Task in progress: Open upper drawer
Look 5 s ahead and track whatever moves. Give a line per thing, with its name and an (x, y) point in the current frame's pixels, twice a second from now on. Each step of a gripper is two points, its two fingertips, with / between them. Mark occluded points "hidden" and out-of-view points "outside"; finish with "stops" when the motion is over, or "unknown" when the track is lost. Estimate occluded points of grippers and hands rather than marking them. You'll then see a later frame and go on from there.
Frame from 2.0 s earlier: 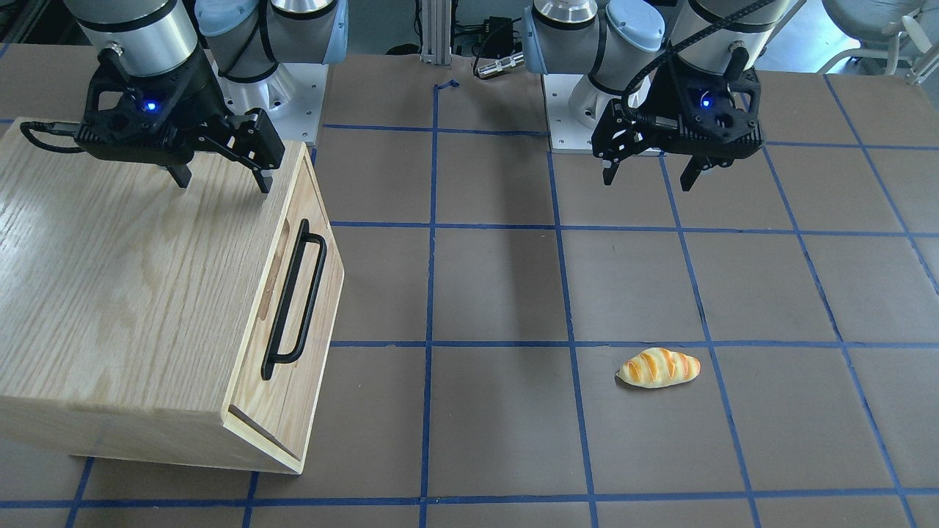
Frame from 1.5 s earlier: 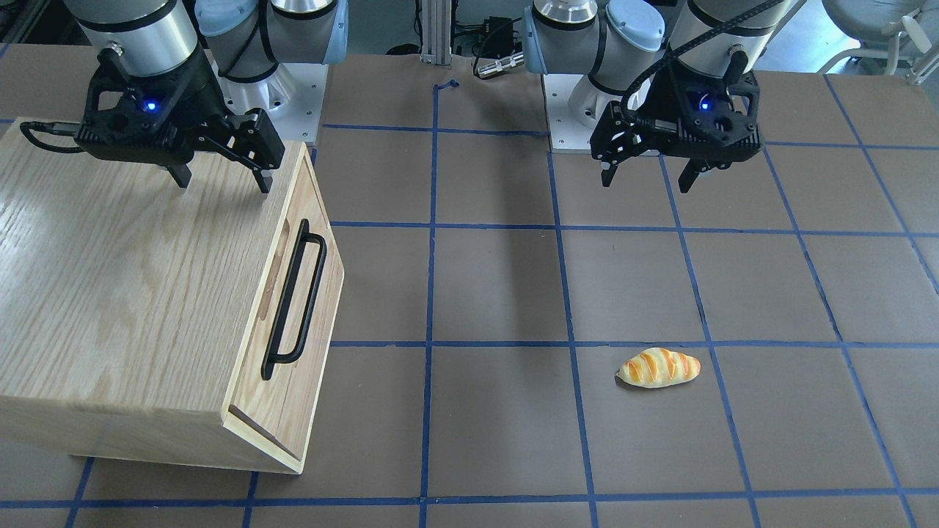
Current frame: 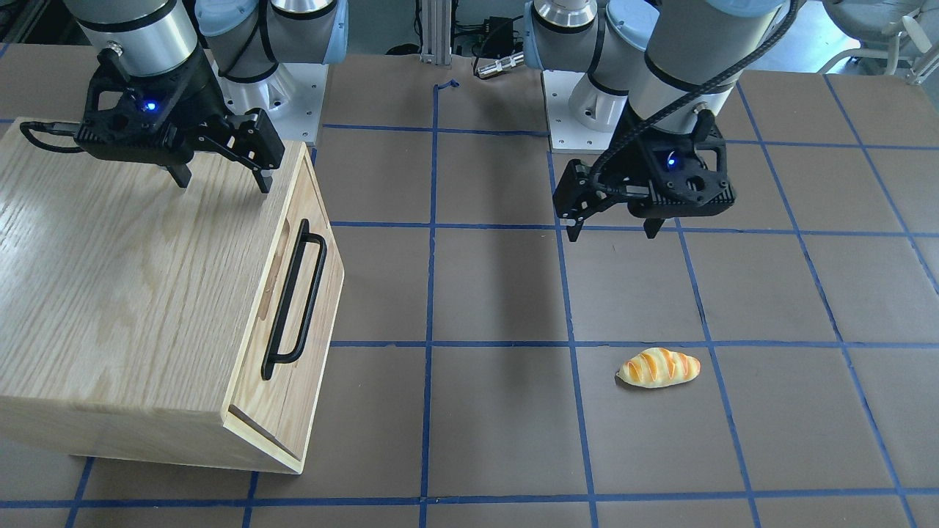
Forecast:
robot's left gripper: (644, 233)/(574, 236) (557, 264)/(485, 265) (481, 281)/(407, 280) (429, 295)/(355, 293) (395, 300)/(322, 299) (384, 295)/(311, 293) (378, 292)/(305, 290) (376, 291)/(303, 289) (377, 295)/(306, 294) (380, 299)/(309, 298) (392, 304)/(321, 304)

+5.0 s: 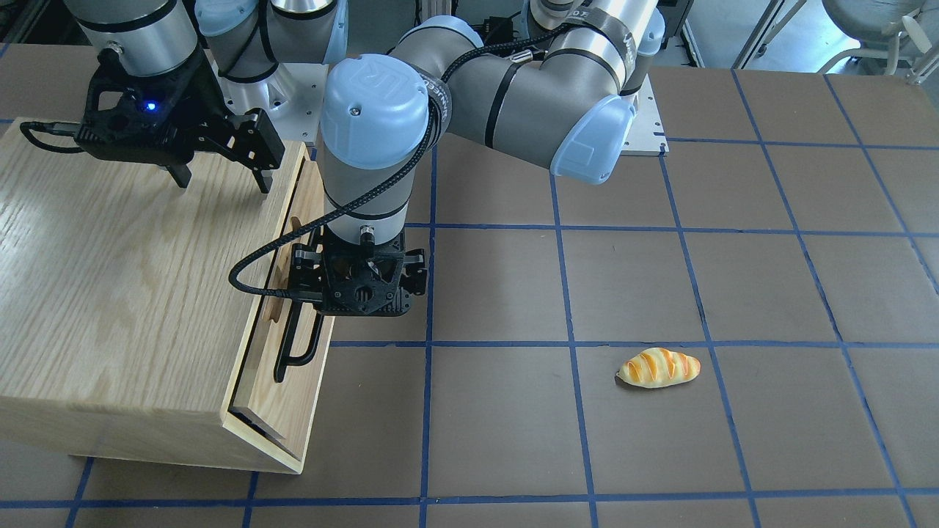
wooden upper drawer with black handle: (197, 302) (207, 303) (227, 304) (247, 305) (267, 305) (287, 307) (301, 307) (308, 307) (315, 308) stops
robot's left gripper: (392, 304)/(321, 304) (402, 305)/(330, 305) (415, 307)/(344, 309) (434, 308)/(363, 313) (460, 311)/(390, 319) (477, 311)/(408, 322) (490, 312)/(421, 324) (505, 315)/(437, 330) (511, 299)/(442, 315) (559, 248)/(486, 264) (689, 233)/(612, 243)

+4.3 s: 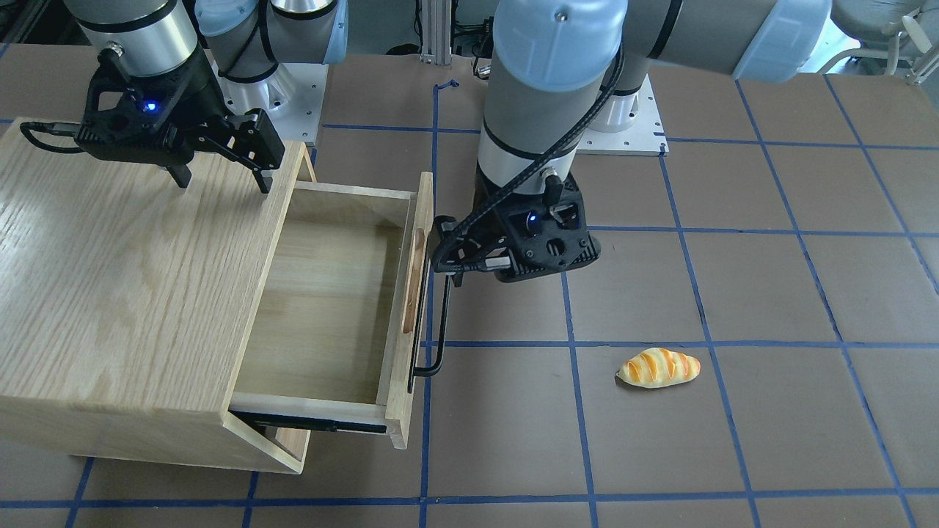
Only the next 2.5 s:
robot's left gripper: (529, 268)/(458, 284) (641, 238)/(564, 250) (731, 221)/(655, 226) (728, 205)/(654, 208) (724, 200)/(651, 203) (721, 203)/(647, 204)

